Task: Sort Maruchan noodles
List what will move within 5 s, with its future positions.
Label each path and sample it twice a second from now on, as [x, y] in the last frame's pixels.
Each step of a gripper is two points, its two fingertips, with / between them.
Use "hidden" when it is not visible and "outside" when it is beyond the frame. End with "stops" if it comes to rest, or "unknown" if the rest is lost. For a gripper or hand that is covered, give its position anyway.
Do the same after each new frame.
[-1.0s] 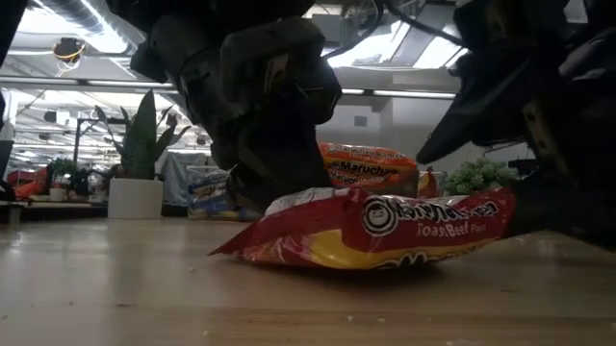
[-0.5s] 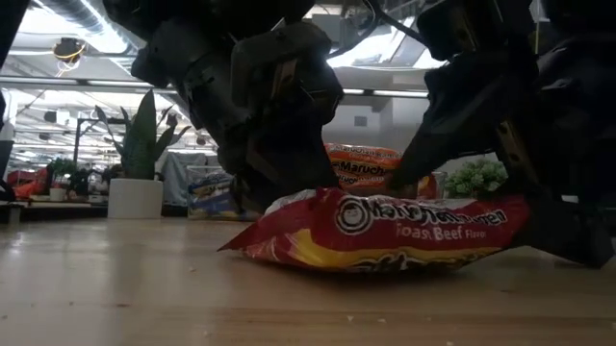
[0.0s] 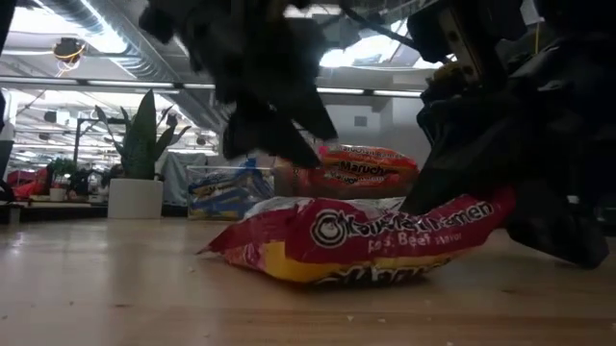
red roast beef Maruchan ramen packet: [356, 238] [298, 31] [348, 85] [369, 134] hidden hidden hidden hidden hidden hidden hidden
robot's left gripper: [316, 169]/[330, 143] [269, 8]/outside outside outside outside outside outside outside [190, 63]/[180, 37] [183, 71]/[173, 48] [177, 106]/[169, 85]
robot's right gripper: [400, 229]/[408, 241] [344, 41]/[346, 47] [355, 81]/[356, 83] [381, 147]/[383, 149] [366, 164]/[368, 166] [367, 149]/[381, 160] [398, 27]/[402, 43] [452, 12]/[448, 33] [457, 62]/[448, 89] outside [485, 61]/[475, 86]

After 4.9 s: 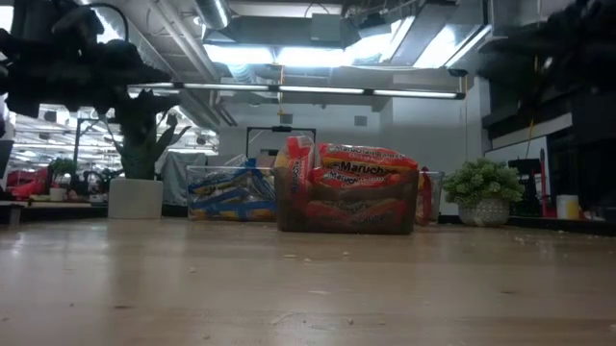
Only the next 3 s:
robot's left gripper: [179, 99]/[170, 77] [179, 134]/[175, 119] [178, 149]/[178, 137] stops
robot's right gripper: [491, 43]/[479, 68] [476, 86]/[472, 107] stops

